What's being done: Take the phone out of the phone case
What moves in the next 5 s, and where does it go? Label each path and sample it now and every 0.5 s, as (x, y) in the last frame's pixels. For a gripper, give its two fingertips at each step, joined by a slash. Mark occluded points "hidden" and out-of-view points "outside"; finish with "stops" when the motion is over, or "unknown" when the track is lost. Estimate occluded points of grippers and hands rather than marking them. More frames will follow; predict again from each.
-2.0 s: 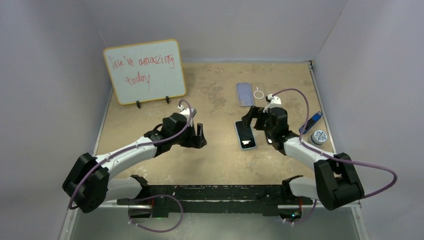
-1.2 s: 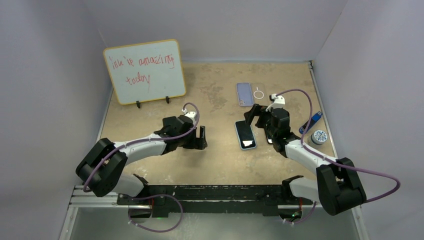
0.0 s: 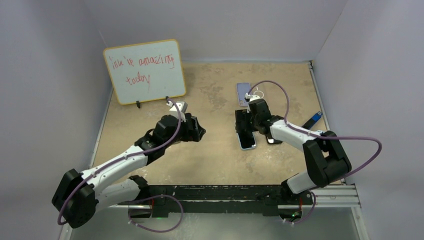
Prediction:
black phone: (246, 135) (246, 135) (246, 135) (246, 135) (242, 136) (232, 138) (224, 138) (222, 137) (222, 135) (221, 134) (212, 123)
light blue phone case: (246, 135) (246, 135) (246, 135) (246, 135) (242, 136) (232, 138) (224, 138) (222, 137) (222, 135) (221, 134) (212, 123)
robot's left gripper: (189, 128)/(204, 130) (181, 129)/(197, 131) (180, 130)/(196, 131) (179, 129)/(196, 131) (178, 129)/(196, 131) (185, 134)/(202, 135) (198, 135)/(212, 133) (208, 133)/(216, 130) (216, 133)/(218, 132) (217, 130)/(219, 129) (204, 117)/(206, 116)
robot's right gripper: (237, 127)/(253, 125) (241, 134)/(258, 130) (240, 135)/(257, 131) (239, 137)/(256, 133) (236, 140)/(252, 134) (224, 142)/(237, 136) (217, 141)/(229, 137) (215, 141)/(226, 137) (216, 141)/(227, 137) (218, 139)/(230, 135) (215, 132)/(227, 127)

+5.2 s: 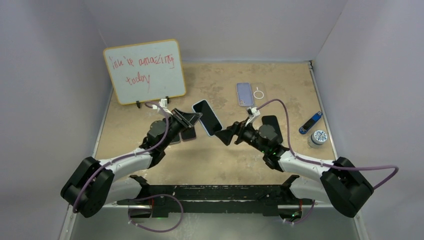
black phone: (207, 118) (204, 118) (202, 116) (202, 115) (202, 114) (202, 115) (203, 116) (198, 122) (196, 122) (196, 123) (199, 128)
light blue phone case: (207, 118) (204, 118) (202, 116) (202, 115) (202, 114) (202, 115) (203, 116) (198, 122) (196, 122) (196, 123) (199, 128)
robot's right gripper: (215, 132)/(226, 127) (211, 130)/(219, 126) (209, 133)/(216, 130) (206, 132)/(209, 129) (204, 132)/(205, 130) (203, 133)/(204, 132) (202, 136)/(203, 134) (200, 141)/(201, 140) (200, 141)/(201, 136) (201, 141)/(204, 135) (209, 135)/(210, 133)

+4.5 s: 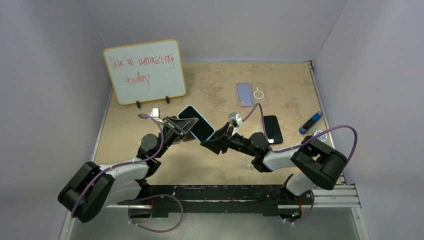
black phone: (196, 123) (199, 128) (196, 126) (198, 127) (200, 129) (201, 131) (201, 133) (200, 133) (201, 132) (199, 129) (197, 126)
light blue phone case: (196, 123) (199, 128) (196, 126) (198, 127) (200, 129) (201, 131) (201, 133) (200, 133) (201, 132) (199, 129) (197, 126)
robot's left gripper: (198, 119)/(198, 119) (201, 122)/(201, 121) (199, 120)/(199, 120) (203, 124)/(204, 124) (205, 126)/(205, 126) (205, 127)/(206, 128) (206, 130)/(206, 131) (205, 131)/(206, 132) (205, 129)/(206, 130) (206, 127)/(206, 127) (204, 125)/(205, 126)
robot's right gripper: (202, 141)/(204, 135) (209, 135)/(210, 133) (211, 144)/(214, 137) (213, 147)/(215, 138) (210, 146)/(211, 138) (209, 145)/(209, 145) (209, 148)/(209, 147) (207, 148)/(207, 147) (208, 145)/(208, 145) (208, 144)/(208, 143) (209, 146)/(214, 130)

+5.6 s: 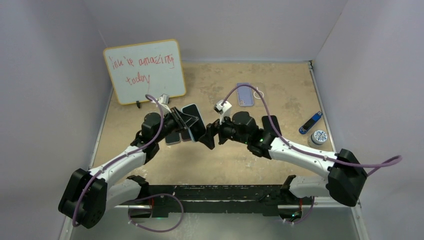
black phone: (194, 122) (195, 122) (194, 123) (194, 125) (194, 126) (203, 129) (210, 133) (210, 136) (211, 139) stops
light blue phone case: (194, 122) (195, 122) (194, 123) (194, 125) (194, 126) (202, 129) (209, 133) (210, 137) (210, 139) (211, 140) (212, 143)
robot's left gripper: (196, 118)/(198, 118) (198, 119)/(199, 118) (198, 119)/(199, 119) (197, 122)/(199, 121) (198, 122)/(199, 121) (199, 126)/(204, 123) (204, 133)/(209, 130) (202, 140)/(207, 137) (204, 142)/(209, 138) (207, 141)/(209, 139) (206, 145)/(208, 143)
robot's right gripper: (200, 139)/(212, 128) (194, 138)/(207, 128) (194, 138)/(206, 130) (194, 140)/(206, 131) (194, 139)/(206, 131) (200, 141)/(210, 135) (212, 144)/(222, 141) stops

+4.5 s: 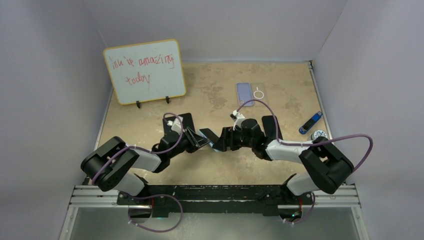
black phone: (211, 139) (213, 140) (213, 141) (216, 139) (217, 139) (219, 139) (218, 135) (205, 128) (191, 127) (191, 122) (196, 120)
light blue phone case: (211, 141) (212, 143) (215, 143) (216, 143) (217, 143) (217, 143) (217, 143) (216, 143) (218, 142) (218, 141) (222, 137)
robot's left gripper: (207, 141)/(209, 140) (206, 146)/(207, 144) (209, 148)/(211, 147) (207, 150)/(211, 147) (207, 141)/(212, 137) (211, 141)/(215, 137) (217, 135)/(218, 134) (198, 126)/(198, 126) (186, 125)/(186, 125) (188, 120)/(188, 119) (192, 119)/(193, 118)
robot's right gripper: (213, 145)/(223, 143) (214, 145)/(224, 143) (216, 142)/(225, 141) (221, 143)/(231, 140) (221, 143)/(231, 140) (221, 144)/(231, 140) (222, 148)/(231, 143) (219, 141)/(233, 133) (220, 135)/(236, 127) (227, 143)/(243, 136) (237, 140)/(255, 134)

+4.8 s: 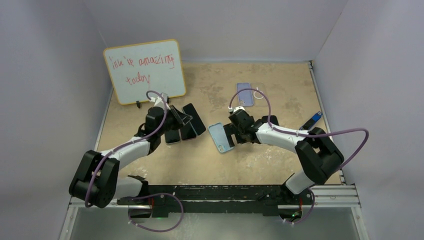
black phone: (194, 119) (199, 122) (202, 124) stops
robot's left gripper: (190, 117)/(191, 117) (196, 121)/(197, 120) (198, 120)/(200, 119) (195, 123)/(200, 121) (193, 123)/(200, 120) (191, 120)/(199, 116) (191, 123)/(200, 119) (194, 121)/(202, 117) (187, 113)/(197, 110) (165, 105)/(182, 104) (140, 105)/(162, 106)
robot's right gripper: (233, 141)/(250, 135) (237, 137)/(255, 132) (230, 133)/(247, 127) (228, 133)/(245, 128) (227, 135)/(243, 129) (227, 136)/(243, 130) (226, 137)/(243, 131) (226, 137)/(243, 131) (225, 138)/(241, 131) (229, 133)/(239, 129) (233, 128)/(234, 128)

